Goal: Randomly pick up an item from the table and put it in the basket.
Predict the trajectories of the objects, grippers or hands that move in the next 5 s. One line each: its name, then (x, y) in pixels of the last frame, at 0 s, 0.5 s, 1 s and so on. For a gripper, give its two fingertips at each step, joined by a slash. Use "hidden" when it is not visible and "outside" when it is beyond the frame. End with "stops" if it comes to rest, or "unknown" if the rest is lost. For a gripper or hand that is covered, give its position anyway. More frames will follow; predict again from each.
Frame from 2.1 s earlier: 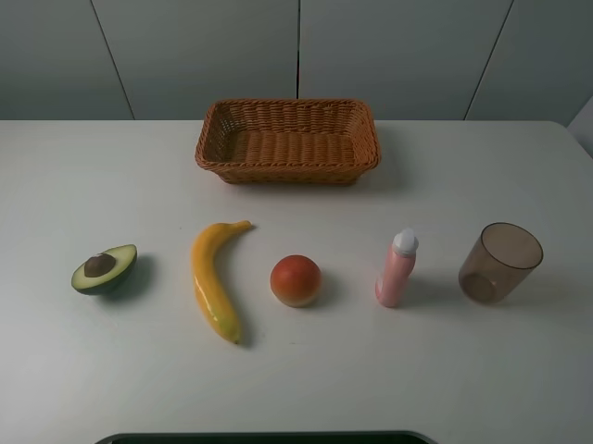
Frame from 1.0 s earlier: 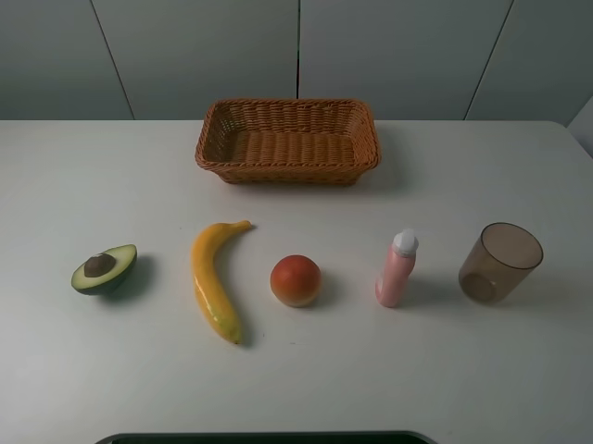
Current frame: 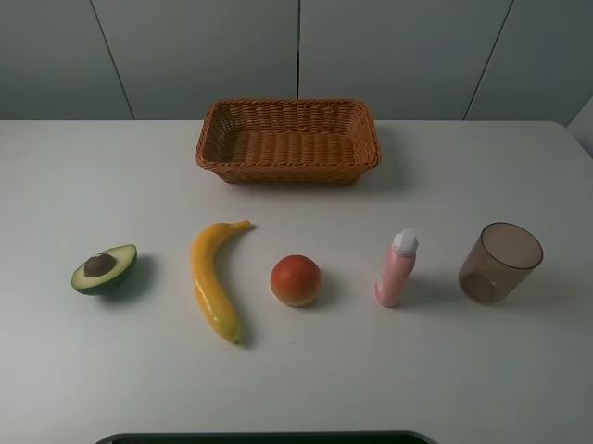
yellow banana: (212, 277) (212, 277) (212, 277) (212, 277) (212, 277) (212, 277) (212, 277) (212, 277) (214, 276) (215, 275) (189, 238)
black robot gripper: outside outside (460, 67)/(508, 46) (299, 169)/(365, 138) (163, 257)/(245, 219) (164, 273)/(240, 238) (164, 289)/(235, 257) (170, 296)/(238, 266) (187, 291)/(230, 271) (196, 287)/(221, 273) (163, 249)/(192, 235)

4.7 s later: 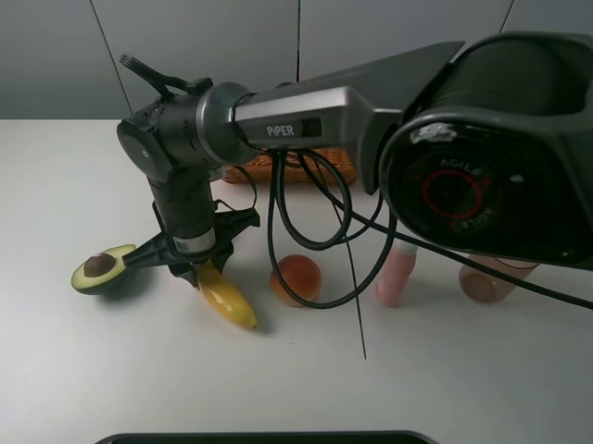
yellow banana: (215, 274) (168, 209) (209, 119) (235, 132) (260, 145) (274, 153) stops
black robot gripper: (196, 287)/(221, 273) (137, 219)/(169, 205) (174, 123)/(196, 106) (208, 140)/(224, 125) (241, 157)/(253, 144) (257, 132)/(268, 132) (344, 77)/(358, 69) (520, 95)/(527, 79) outside outside outside

